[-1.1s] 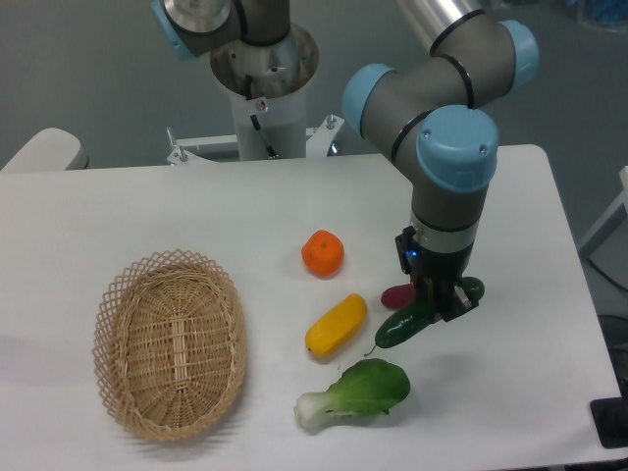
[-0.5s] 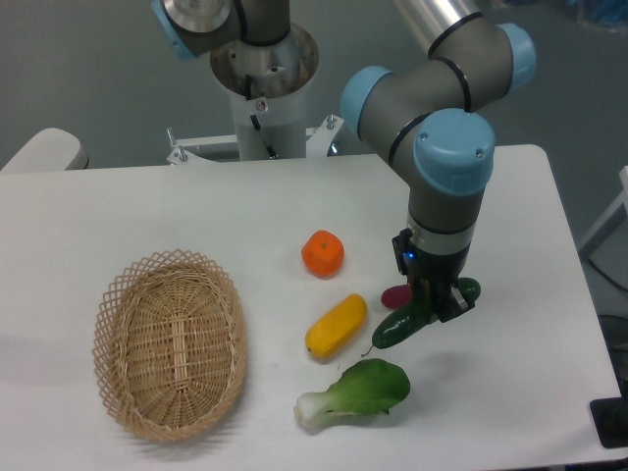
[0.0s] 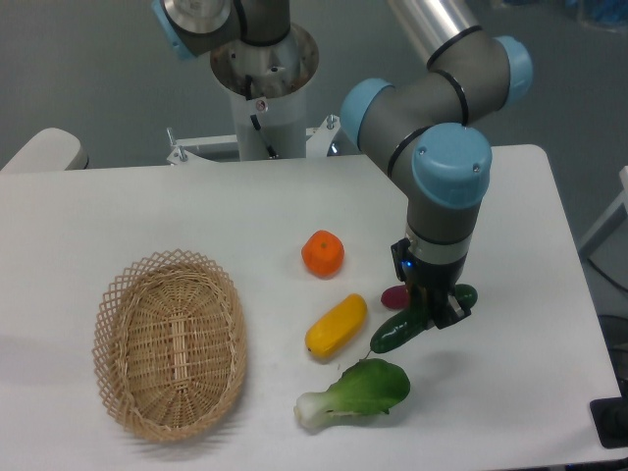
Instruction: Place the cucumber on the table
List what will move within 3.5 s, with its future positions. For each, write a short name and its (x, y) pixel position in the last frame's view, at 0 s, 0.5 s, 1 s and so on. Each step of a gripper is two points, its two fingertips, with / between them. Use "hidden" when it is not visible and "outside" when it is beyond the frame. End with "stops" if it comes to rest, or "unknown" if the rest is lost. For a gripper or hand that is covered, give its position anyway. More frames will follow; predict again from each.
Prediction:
dark green cucumber: (423, 319) (439, 299) (448, 267) (439, 252) (430, 250) stops
gripper: (424, 316)/(418, 307) (444, 302)/(439, 293) (450, 266)/(446, 258) (441, 250)/(439, 242) (432, 249)/(429, 238) (451, 272)/(436, 228) (454, 294)/(428, 249) (414, 325)/(377, 283)

